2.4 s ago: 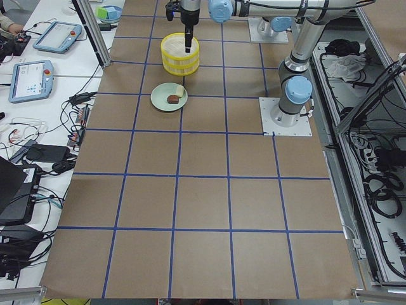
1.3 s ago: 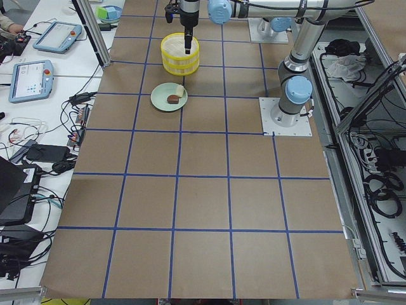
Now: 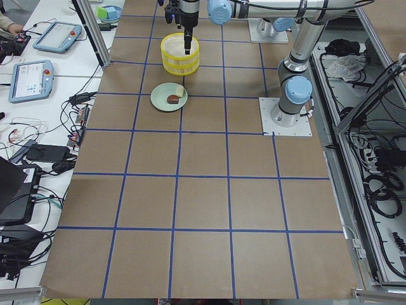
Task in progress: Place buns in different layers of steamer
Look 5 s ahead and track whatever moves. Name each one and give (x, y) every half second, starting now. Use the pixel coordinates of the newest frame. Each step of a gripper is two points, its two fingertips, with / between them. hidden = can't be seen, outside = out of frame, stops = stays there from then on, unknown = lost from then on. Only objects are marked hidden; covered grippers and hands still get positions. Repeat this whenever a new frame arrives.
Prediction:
yellow steamer layer: (180, 50) (181, 48) (182, 47) (185, 36) (188, 21) (191, 10) (190, 10) (189, 9) (189, 7) stops
white bun: (180, 91) (180, 91) (180, 91) (180, 91) (180, 91) (180, 91) (180, 91) (180, 91) (179, 91) (177, 91) (176, 80)
robot's left gripper: (187, 55)/(188, 42) (186, 58)/(186, 46) (187, 59)/(186, 47) (190, 65)/(183, 54) (188, 75)/(177, 66) (181, 84)/(171, 75) (182, 92)/(172, 84) (186, 95)/(176, 88) (185, 93)/(178, 88) (181, 91)/(179, 89) (170, 79)/(169, 78)
robot's right gripper: (180, 33)/(181, 25) (182, 42)/(183, 35) (183, 39)/(183, 38) (187, 25)/(187, 24) (188, 6)/(188, 5) (189, 3)/(189, 2) (188, 1)/(188, 0) outside outside stops

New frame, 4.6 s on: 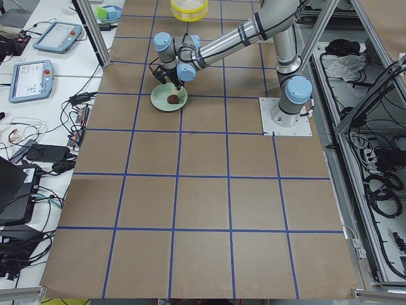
yellow steamer layer: (189, 6) (190, 5) (190, 5) (191, 4) hidden hidden hidden hidden (176, 41) (179, 43) (180, 45)
white bun: (177, 91) (176, 77) (175, 63) (175, 52) (179, 52) hidden hidden hidden hidden hidden hidden
robot's left gripper: (180, 89)/(178, 88) (169, 75)/(168, 74) (175, 57)/(174, 56) (179, 53)/(178, 51) (185, 52)/(182, 46) (181, 52)/(176, 40) (170, 64)/(168, 51) (170, 82)/(169, 70) (173, 94)/(175, 83) (173, 101)/(175, 90) (173, 103)/(175, 92)
robot's right gripper: outside outside outside outside outside outside (183, 16)/(183, 15) (179, 29)/(179, 28) (180, 32)/(181, 31) (183, 36)/(183, 35) (184, 38)/(184, 37)

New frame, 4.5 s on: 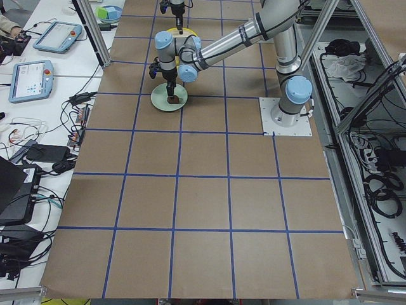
brown bun: (173, 99) (173, 99) (173, 98) (173, 91) (174, 75) (175, 60) (178, 47) (183, 41) (184, 46) (186, 50) (188, 54)
robot's left gripper: (173, 100)/(175, 89) (173, 104)/(175, 93) (174, 101)/(175, 96) (173, 98)/(174, 96) (169, 88)/(169, 86) (171, 70)/(171, 68) (179, 47)/(178, 46) (183, 41)/(183, 39) (181, 46)/(180, 35) (177, 46)/(176, 33) (173, 47)/(173, 35)
robot's right gripper: (183, 36)/(183, 35) (184, 38)/(184, 37) (184, 39)/(184, 38) (184, 39)/(184, 39) (184, 40)/(184, 39) (182, 33)/(183, 27) (194, 3)/outside outside stops

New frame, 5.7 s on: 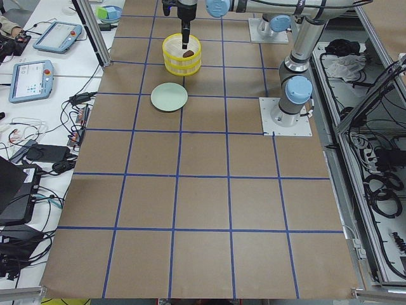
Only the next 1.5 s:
robot's left gripper: (186, 49)/(186, 38) (194, 48)/(194, 36) stops

